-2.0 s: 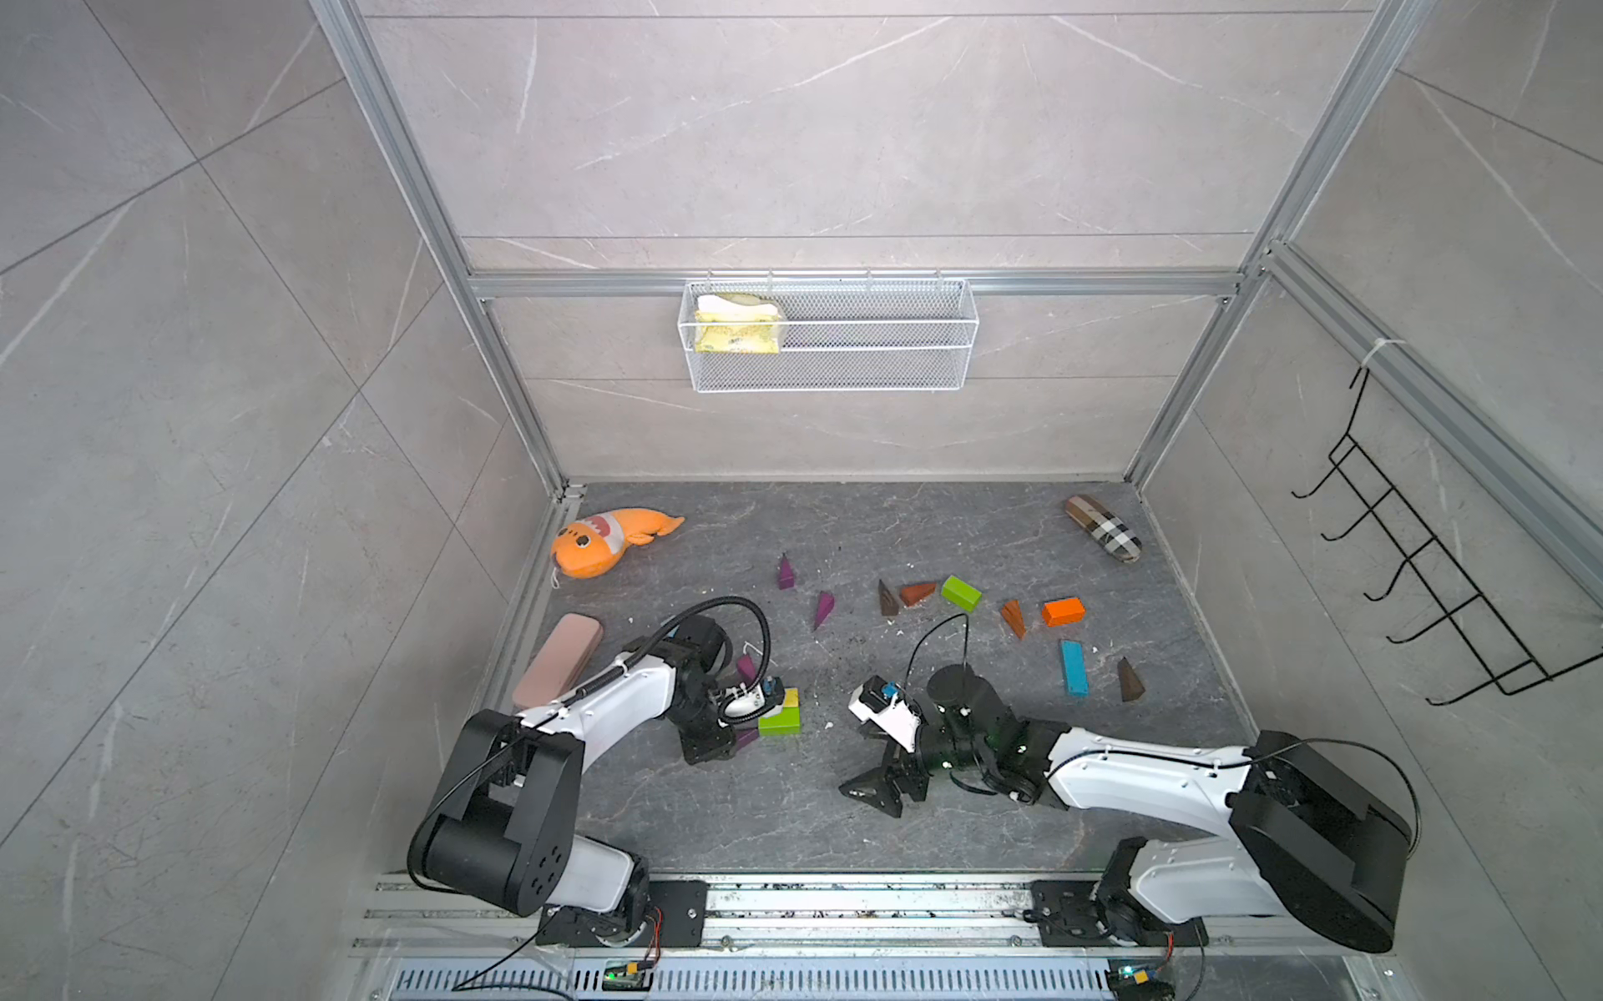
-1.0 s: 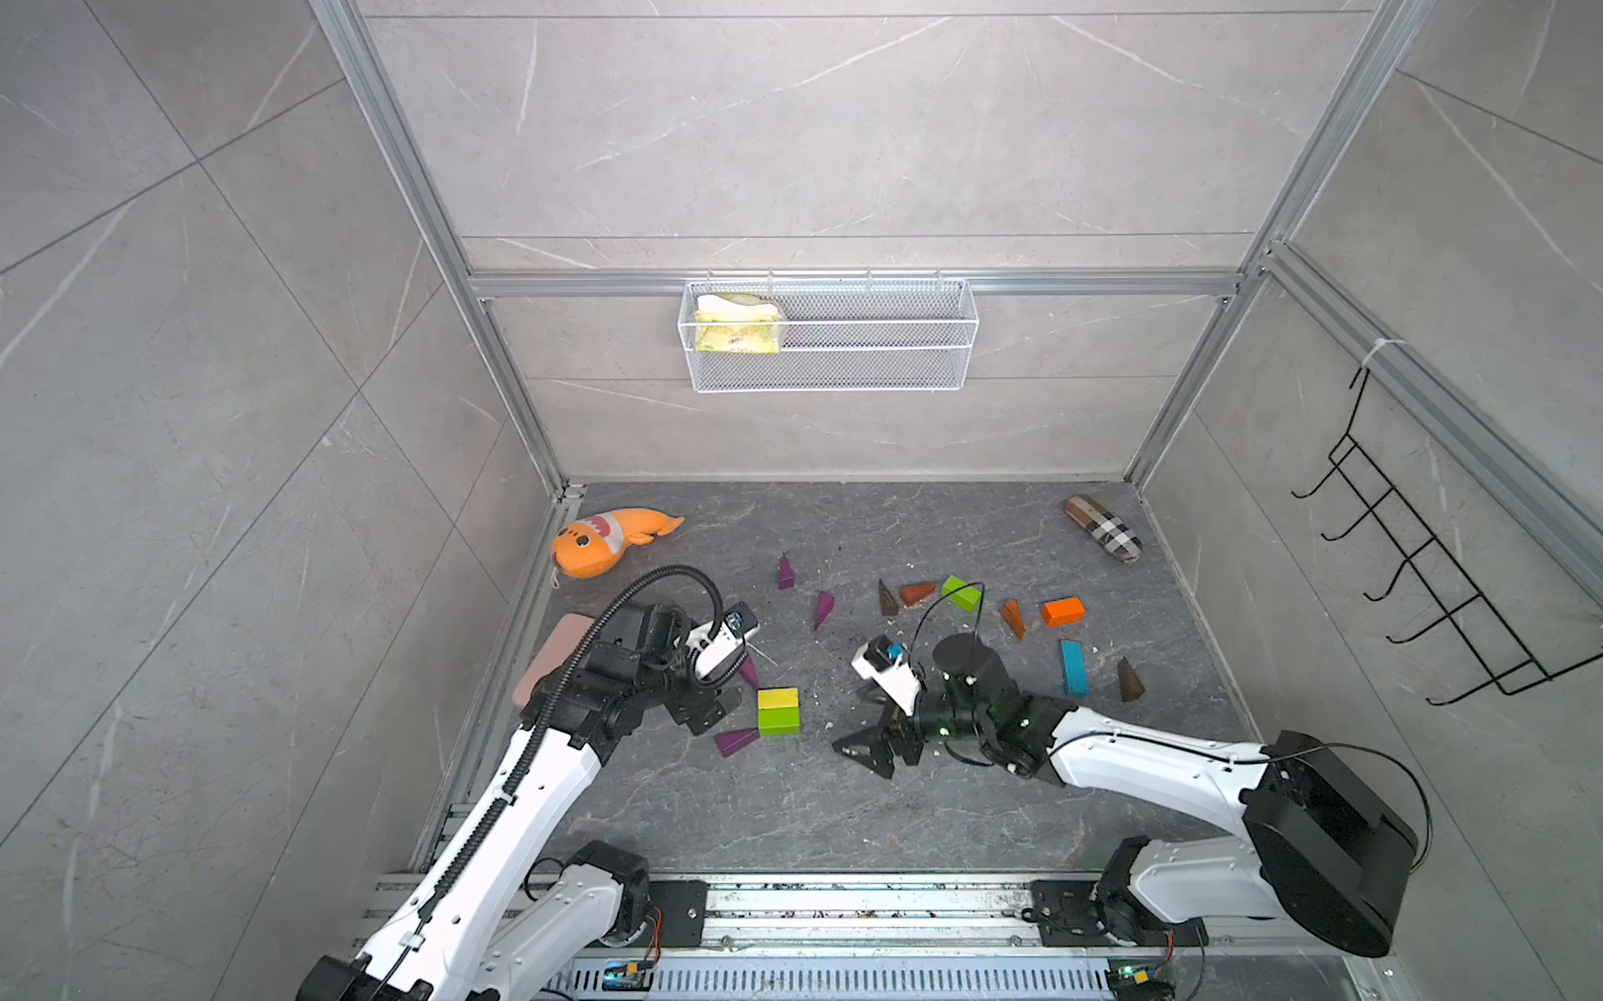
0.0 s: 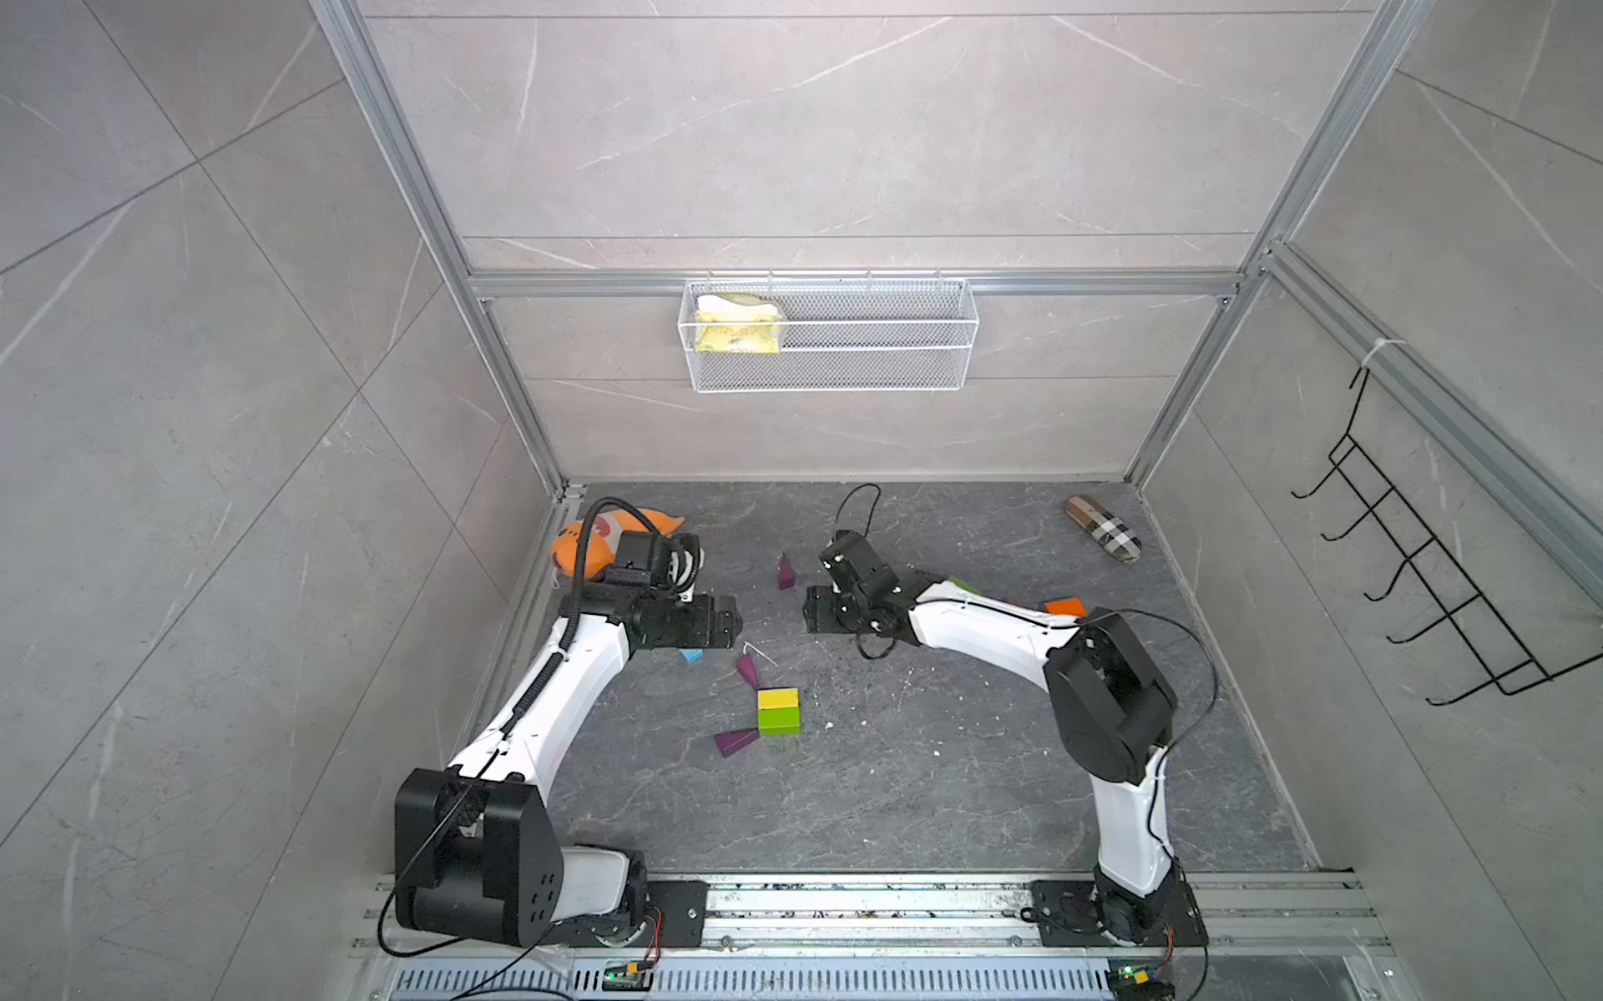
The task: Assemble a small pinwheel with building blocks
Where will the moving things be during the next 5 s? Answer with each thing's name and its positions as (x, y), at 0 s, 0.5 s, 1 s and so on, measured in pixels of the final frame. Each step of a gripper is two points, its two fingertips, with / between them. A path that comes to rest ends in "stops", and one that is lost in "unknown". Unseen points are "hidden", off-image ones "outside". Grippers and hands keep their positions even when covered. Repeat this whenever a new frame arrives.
purple wedge block: hidden (822, 608) (822, 608) hidden hidden hidden (832, 646) stops
robot's left gripper: (681, 628)/(741, 626) (691, 646)/(746, 639) (692, 642)/(745, 632) (696, 640)/(748, 629) (697, 640)/(748, 629) (696, 642)/(748, 631) (694, 668)/(747, 656) (695, 690)/(749, 680) (685, 689)/(742, 678) (689, 689)/(745, 677) (711, 675)/(760, 666)
robot's right gripper: (806, 609)/(842, 609) (806, 591)/(841, 593) (812, 595)/(842, 595) (810, 597)/(832, 597) (813, 597)/(829, 597) (814, 598)/(828, 598) (831, 635)/(844, 638) (816, 642)/(836, 648) (806, 619)/(838, 624) (816, 634)/(840, 635) (820, 634)/(837, 637)

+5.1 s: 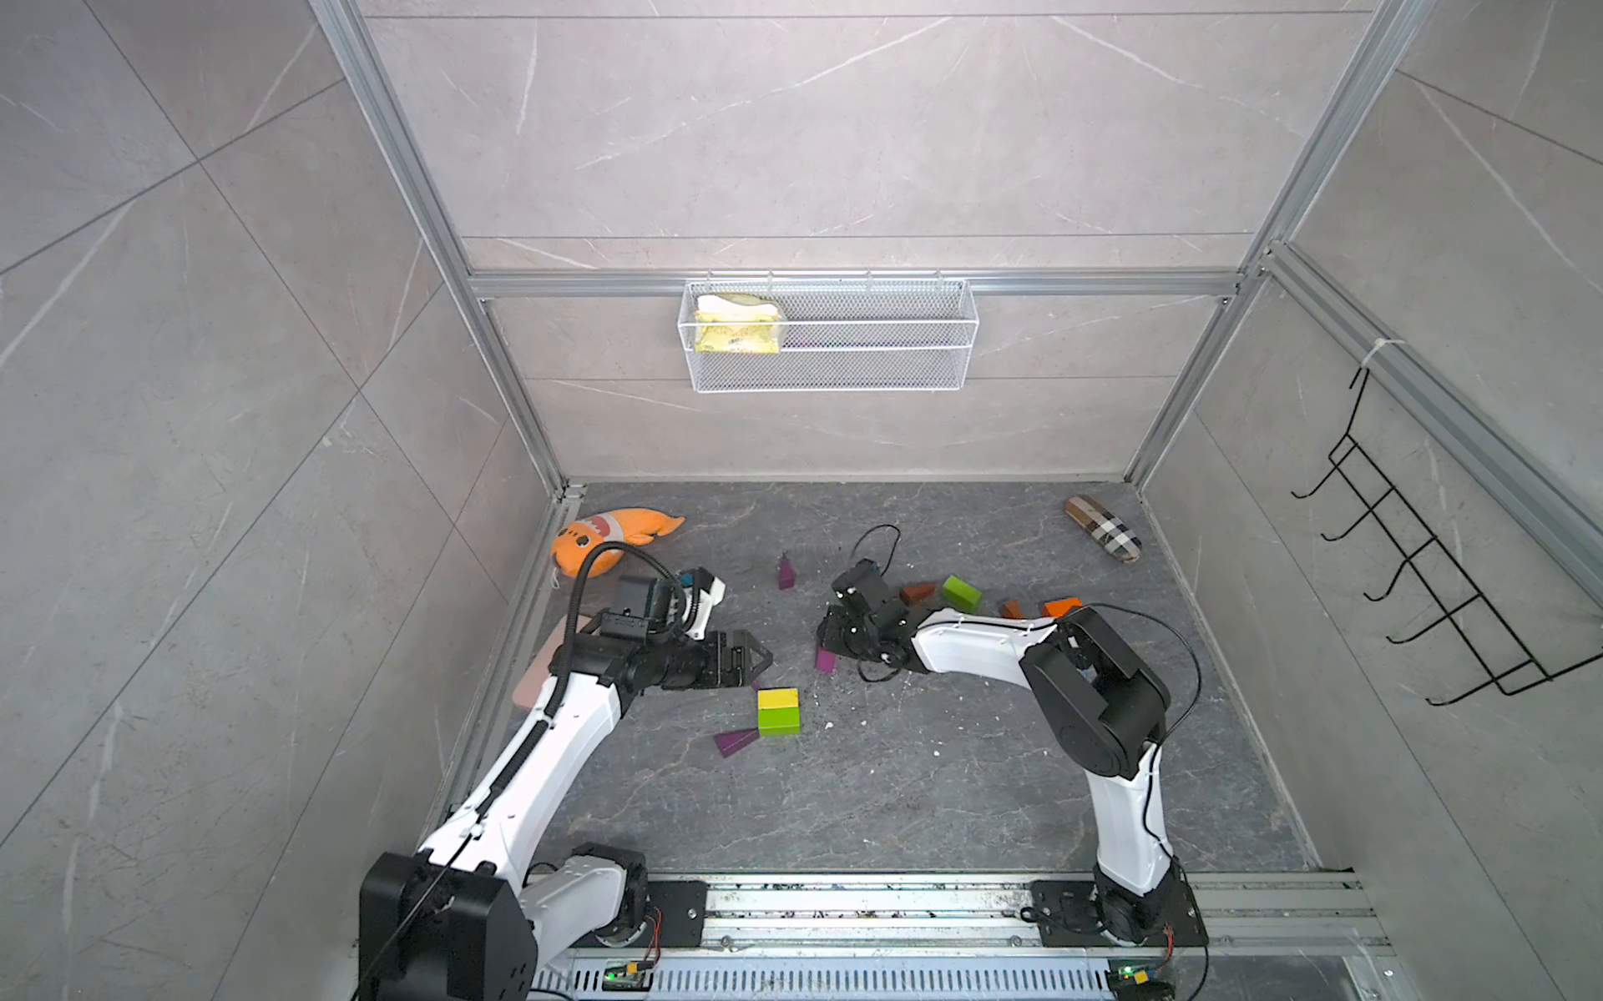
robot's left gripper: (723, 664)/(771, 661) (759, 625)/(788, 640) (772, 621)/(802, 638) (783, 626)/(814, 644) (809, 625)/(834, 646) (819, 621)/(842, 641) (815, 622)/(836, 637) (818, 630)/(833, 641) (817, 640)/(827, 647) (807, 658)/(818, 666) (809, 655)/(819, 662)
robot's right gripper: (820, 632)/(835, 636) (808, 621)/(816, 630) (814, 621)/(824, 632) (826, 621)/(843, 637) (880, 628)/(916, 637) (901, 684)/(947, 684) (900, 691)/(946, 690) (900, 693)/(945, 691) (910, 712)/(954, 706) (893, 743)/(936, 726) (890, 744)/(934, 726)

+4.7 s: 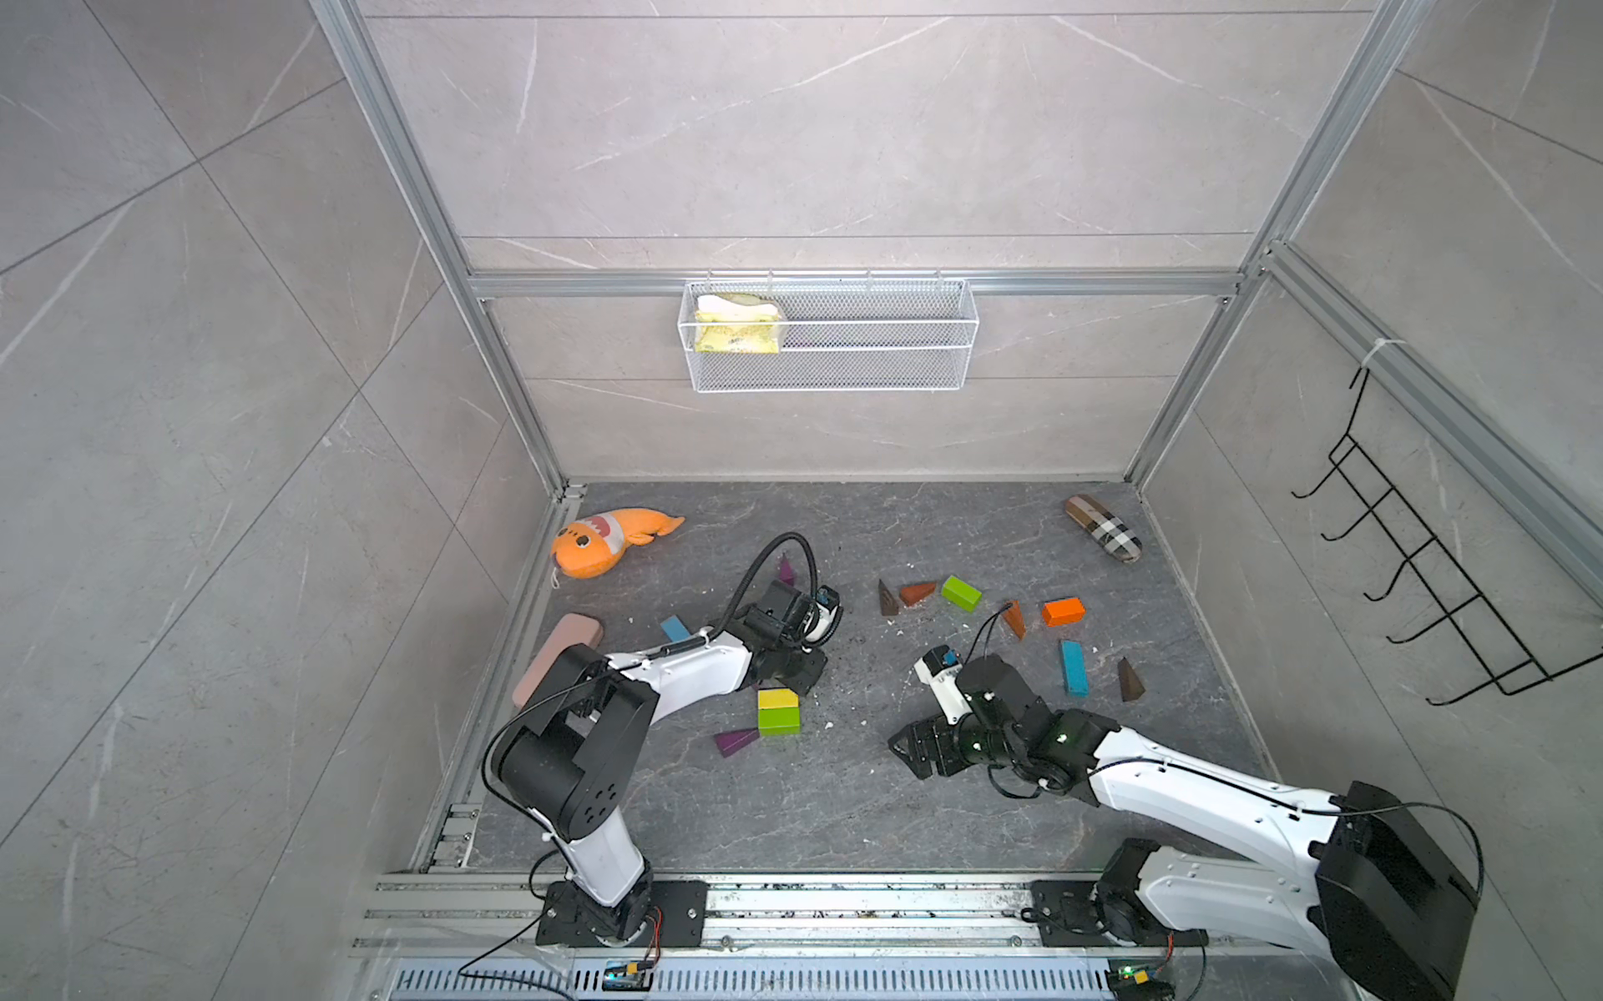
robot's left gripper: (807, 659)/(817, 667) (810, 653)/(821, 661) (806, 662)/(817, 669) (808, 665)/(818, 672) (801, 660)/(824, 673) (806, 626)/(833, 643) (772, 569)/(802, 577) (776, 568)/(803, 575) (775, 567)/(798, 573) (778, 574)/(796, 579) (782, 578)/(794, 582)
robot's right gripper: (890, 745)/(934, 727) (890, 745)/(933, 727) (888, 745)/(931, 728) (887, 746)/(931, 729) (886, 746)/(930, 729) (870, 722)/(915, 704) (863, 688)/(909, 672) (877, 692)/(923, 679) stops

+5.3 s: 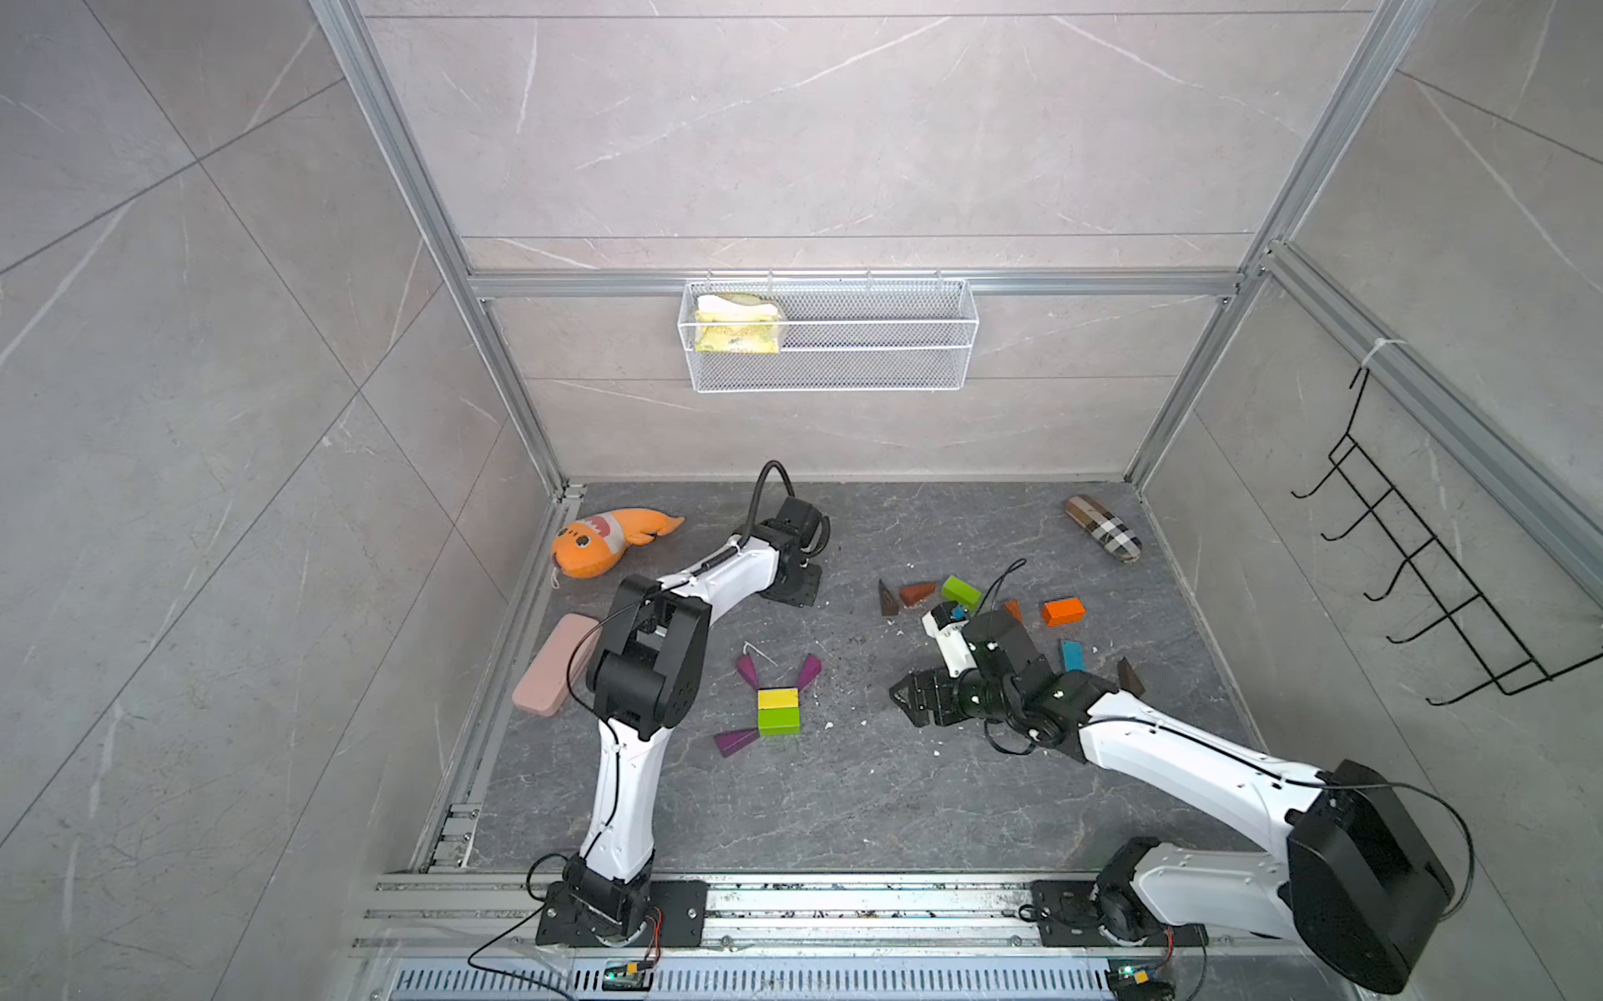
robot's left gripper: (789, 590)/(802, 593) (844, 677)/(860, 682) (827, 737)/(842, 742) (835, 737)/(854, 742) (831, 737)/(860, 745) (747, 683)/(813, 699) (707, 724)/(774, 737) stops
robot's right gripper: (891, 694)/(937, 682) (928, 736)/(974, 727) (931, 756)/(977, 747) (932, 756)/(980, 747) (932, 759)/(981, 750) (865, 763)/(919, 755) (828, 739)/(875, 740) (822, 742)/(869, 743) (830, 738)/(869, 739) (850, 749)/(884, 748) (841, 757)/(873, 735)

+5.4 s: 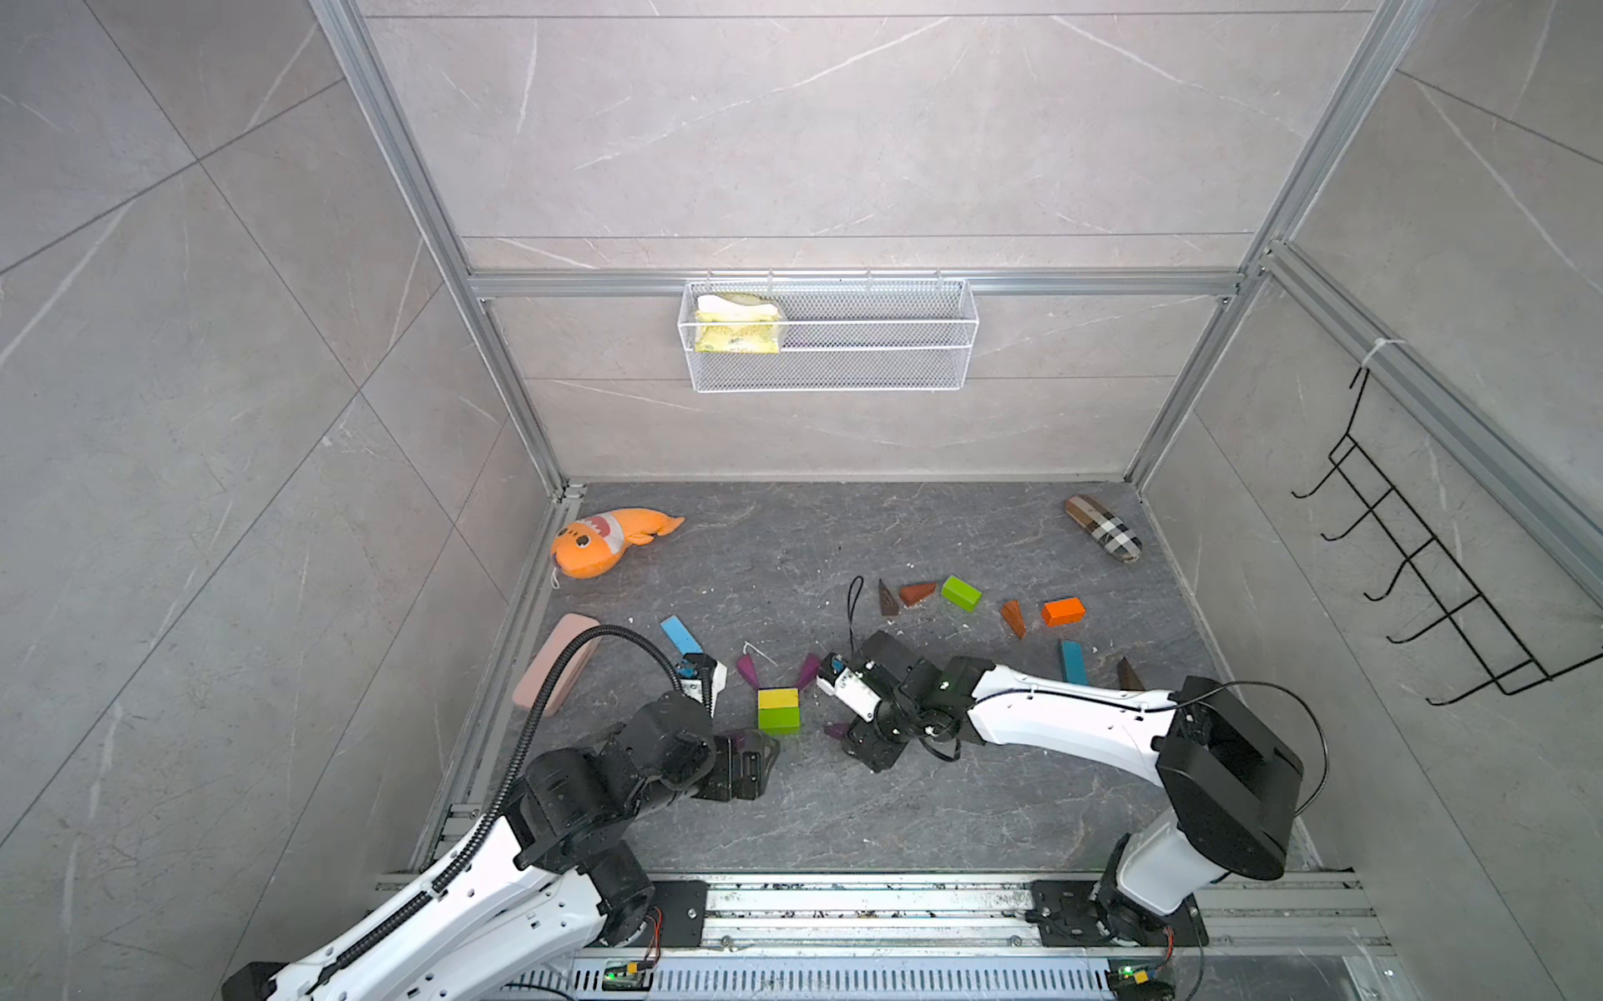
robot's left gripper: (710, 742)/(776, 746) (719, 743)/(785, 746) (728, 738)/(793, 743) (727, 738)/(792, 742) (718, 736)/(784, 740) (684, 732)/(754, 732) (687, 732)/(757, 734) (686, 731)/(757, 733) (687, 731)/(757, 733) (688, 731)/(758, 733) (663, 697)/(726, 687)
robot's right gripper: (846, 751)/(869, 721) (849, 752)/(863, 727) (844, 749)/(858, 724) (841, 749)/(850, 731) (840, 742)/(847, 729) (839, 741)/(847, 728) (835, 746)/(844, 733) (824, 738)/(833, 725) (825, 742)/(834, 729) (821, 749)/(838, 725) (818, 745)/(848, 699)

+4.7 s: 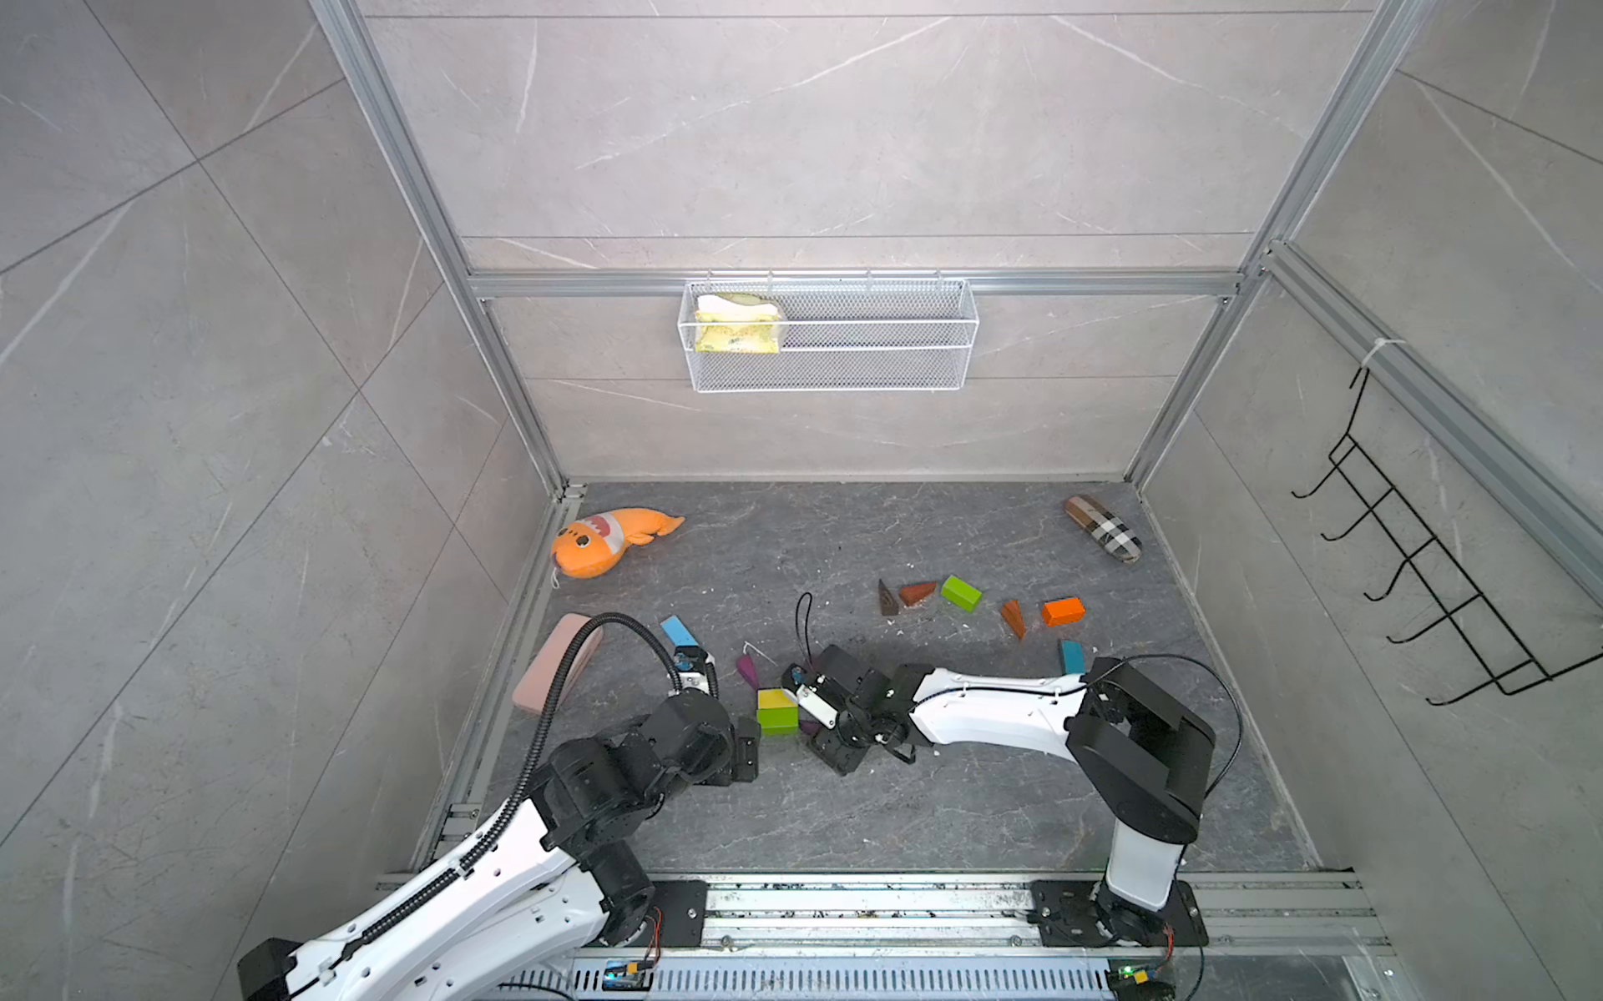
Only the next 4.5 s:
light blue bar block: (681, 638) hidden (681, 638) (681, 638) (681, 638) (683, 640) (689, 656) (718, 707) (766, 781) hidden
robot's left gripper: (686, 727)/(756, 729) (658, 675)/(711, 657) (660, 645)/(707, 627) (662, 647)/(699, 633) (665, 639)/(695, 626) (668, 641)/(689, 630) (671, 657)/(687, 649) (716, 687)/(736, 683) (759, 756)/(780, 755) (764, 774)/(784, 774)
robot's right gripper: (817, 753)/(840, 719) (809, 731)/(847, 674) (813, 745)/(841, 685) (807, 757)/(829, 695) (807, 759)/(828, 697) (807, 765)/(828, 704) (808, 764)/(830, 703) (855, 782)/(885, 726) (867, 822)/(901, 768) (879, 824)/(913, 773)

